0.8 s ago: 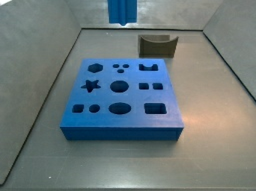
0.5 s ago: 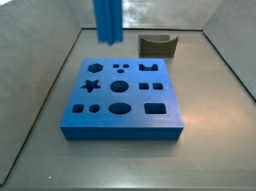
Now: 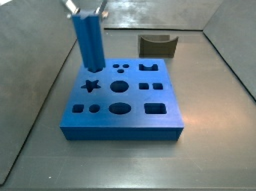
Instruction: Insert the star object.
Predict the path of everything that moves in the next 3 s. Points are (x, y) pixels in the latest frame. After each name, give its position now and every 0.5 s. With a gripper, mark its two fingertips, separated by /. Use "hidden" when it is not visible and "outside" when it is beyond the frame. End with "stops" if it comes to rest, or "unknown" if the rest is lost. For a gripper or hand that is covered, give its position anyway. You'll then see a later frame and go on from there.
blue star-shaped peg: (90, 41) (84, 55) (82, 65) (87, 68) (87, 70) (84, 75) (81, 79)
blue board with shaped holes: (122, 97) (122, 97) (122, 97) (122, 97) (120, 97) (117, 97) (114, 98)
robot gripper: (76, 21)/(99, 20) (70, 38)/(93, 37) (69, 49)/(91, 48) (74, 52)/(96, 51) (75, 54)/(97, 54) (73, 60)/(95, 59) (70, 64)/(92, 64)

